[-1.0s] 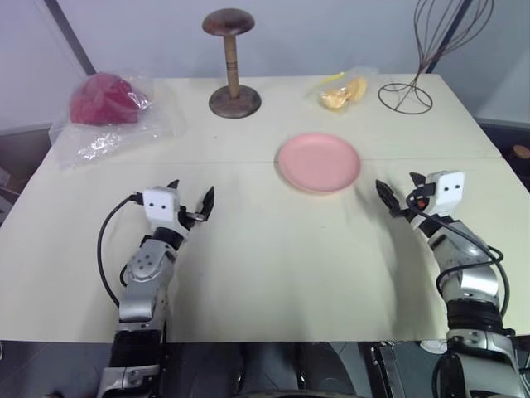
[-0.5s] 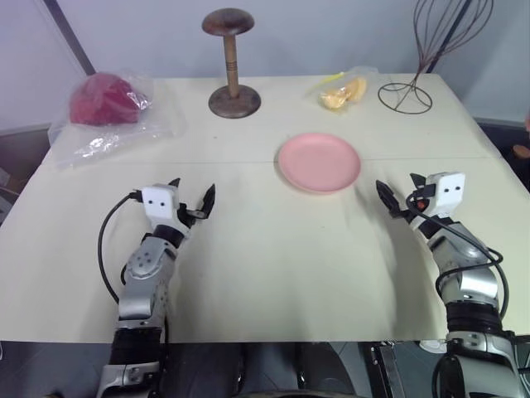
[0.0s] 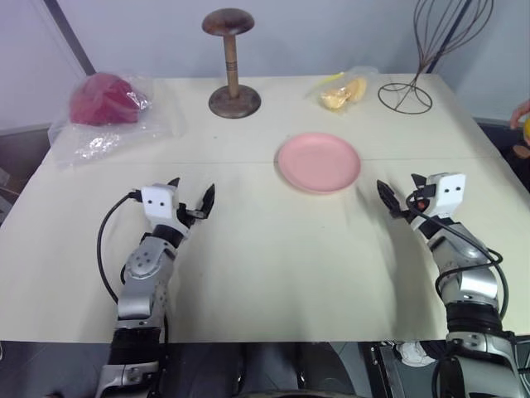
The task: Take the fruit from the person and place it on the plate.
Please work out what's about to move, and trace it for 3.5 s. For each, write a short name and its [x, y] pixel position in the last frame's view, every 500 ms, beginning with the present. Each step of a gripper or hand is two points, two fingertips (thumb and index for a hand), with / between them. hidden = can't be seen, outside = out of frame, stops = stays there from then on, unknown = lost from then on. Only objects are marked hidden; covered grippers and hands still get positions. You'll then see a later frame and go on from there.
red and yellow mango: [528, 130] [528, 127] [408, 81] [395, 88] [396, 88] [403, 88] [399, 94] [337, 152]
left gripper: [179, 177]/[214, 184] [179, 175]/[214, 182] [187, 169]/[221, 179] [224, 147]/[253, 172] [242, 146]/[267, 175] [236, 153]/[263, 180] [233, 153]/[262, 180] [219, 171]/[247, 194]
right gripper: [378, 180]/[412, 174] [379, 182]/[413, 176] [379, 183]/[413, 177] [383, 167]/[418, 161] [406, 85]/[444, 85] [384, 88]/[421, 90] [376, 91]/[413, 91] [321, 140]/[351, 132]
person's hand: [512, 127]/[528, 144] [517, 117]/[524, 140] [417, 59]/[376, 80] [405, 66]/[369, 86] [406, 65]/[372, 87] [414, 66]/[377, 88] [425, 61]/[421, 87] outside

